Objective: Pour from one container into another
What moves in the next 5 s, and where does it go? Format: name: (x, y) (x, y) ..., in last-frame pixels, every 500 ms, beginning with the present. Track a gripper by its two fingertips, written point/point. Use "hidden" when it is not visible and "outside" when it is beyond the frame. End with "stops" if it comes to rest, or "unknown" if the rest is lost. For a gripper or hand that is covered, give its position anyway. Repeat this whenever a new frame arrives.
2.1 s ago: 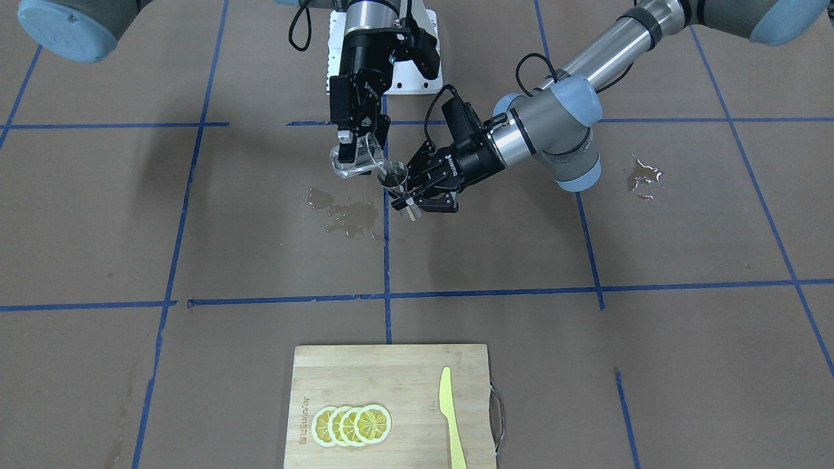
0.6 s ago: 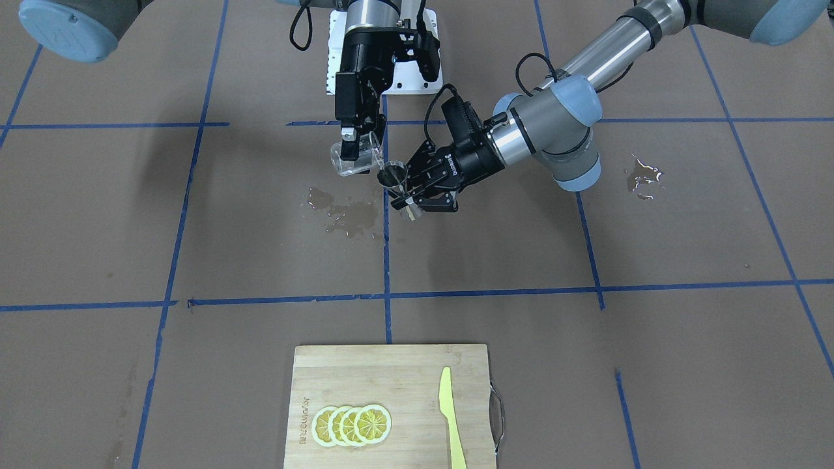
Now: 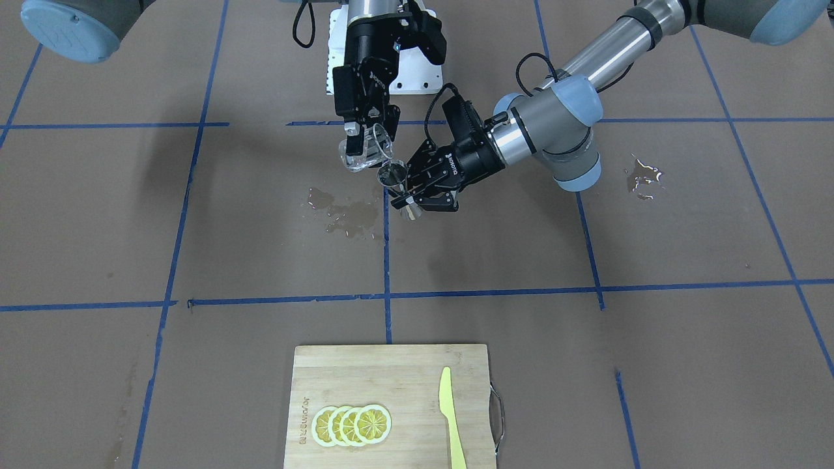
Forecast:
clear glass measuring cup: (364, 149) (354, 129) (347, 117) (344, 119) (341, 122) stops
steel double-cone jigger: (401, 189) (401, 189) (408, 186) (428, 179) (447, 171) (479, 164) (548, 161) (647, 166) (670, 164) stops
robot's left gripper: (393, 205)/(391, 196) (394, 205)/(391, 195) (394, 205)/(392, 195) (396, 203)/(393, 194) (416, 187)/(412, 177) (474, 184)/(467, 175) (558, 178)/(549, 170) (642, 187)/(631, 181) (680, 182)/(668, 178) (677, 176)/(666, 173) (671, 184)/(660, 182)
robot's right gripper: (375, 166)/(356, 155) (372, 141)/(342, 135) (366, 131)/(331, 131) (361, 135)/(326, 137) stops

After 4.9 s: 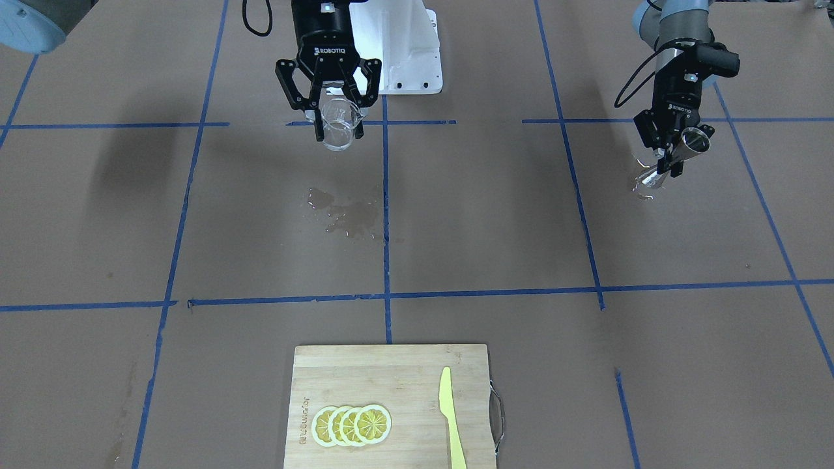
steel double-cone jigger: (674, 158) (670, 164) (667, 171) (662, 176) (650, 176) (638, 177) (627, 177) (618, 177) (610, 176) stops
robot's left gripper: (672, 179)/(661, 177) (674, 192)/(662, 191) (672, 191)/(661, 191) (669, 191)/(659, 191) (649, 193)/(638, 193) (639, 195)/(628, 194) (631, 194)/(621, 193) (618, 192)/(608, 191) (609, 192)/(599, 191) stops

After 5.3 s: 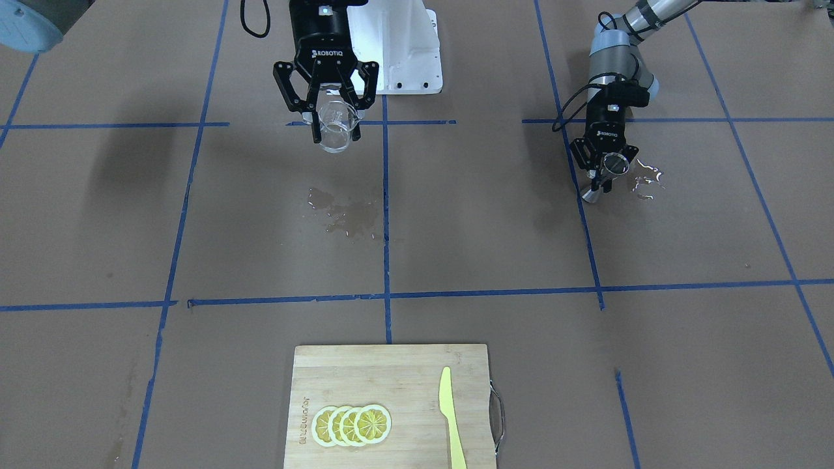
robot's left gripper: (607, 193)/(597, 191) (605, 192)/(595, 190) (605, 192)/(595, 191) (606, 192)/(593, 190) (612, 191)/(587, 188) (620, 185)/(578, 179) (625, 177)/(584, 169) (640, 166)/(598, 154) (653, 153)/(610, 137) (699, 149)/(650, 131) (763, 189)/(709, 173)

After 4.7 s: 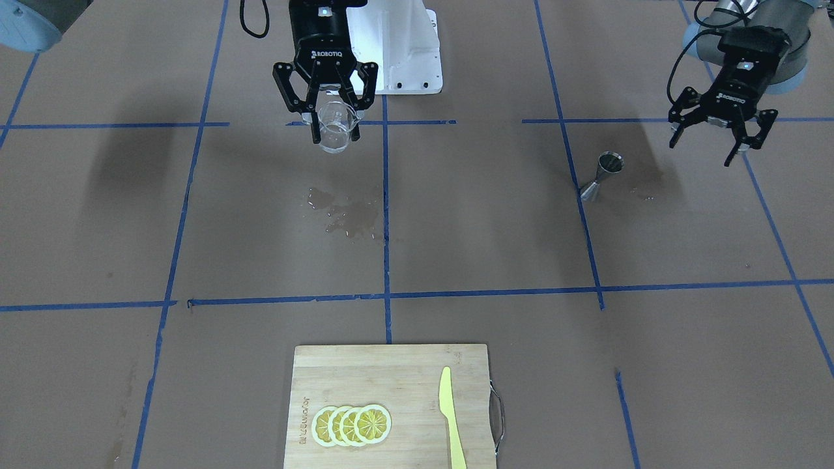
clear glass measuring cup: (335, 126) (335, 126) (335, 126) (335, 126) (335, 126) (335, 126) (333, 127) (324, 133) (304, 143) (273, 157) (228, 189)
robot's left gripper: (725, 164)/(674, 148) (800, 202)/(742, 185) outside outside outside outside outside outside stops
robot's right gripper: (354, 139)/(320, 142) (354, 140)/(320, 142) (354, 140)/(320, 142) (354, 140)/(320, 142) (354, 140)/(320, 142) (354, 140)/(319, 142) (354, 140)/(320, 142) (350, 142)/(316, 144) (314, 159)/(280, 162) (266, 181)/(234, 183) (231, 209)/(202, 211)

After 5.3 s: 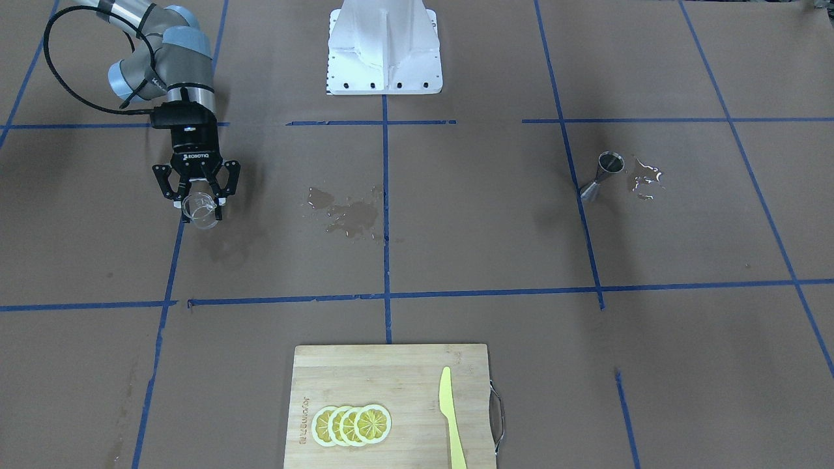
clear glass measuring cup: (201, 208) (164, 211) (159, 212) stops
robot's right gripper: (216, 223)/(188, 225) (177, 225)/(149, 227) (172, 226)/(144, 228) (173, 227)/(144, 228) (173, 229)/(145, 230) (175, 228)/(148, 230) (177, 227)/(150, 229) (178, 228)/(151, 229) (187, 223)/(142, 226) (186, 223)/(138, 225) (184, 215)/(132, 218)

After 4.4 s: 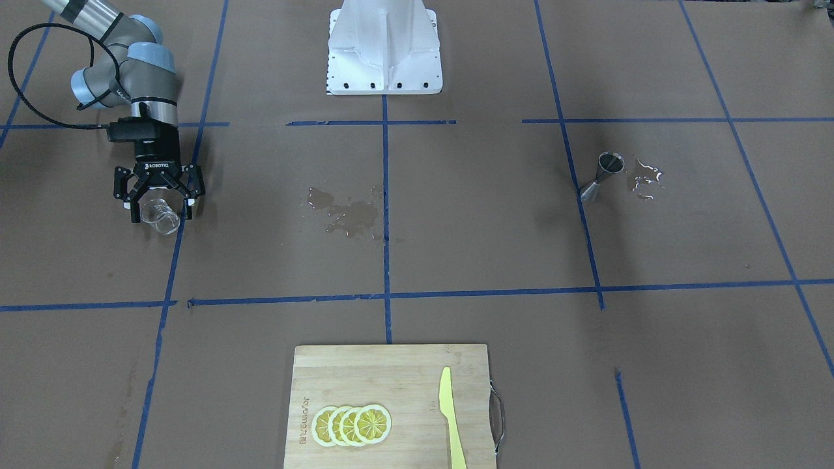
robot's right gripper: (187, 223)/(138, 225) (184, 216)/(133, 219) (186, 211)/(132, 215) (148, 242)/(91, 249) (40, 261)/outside outside outside outside outside outside outside

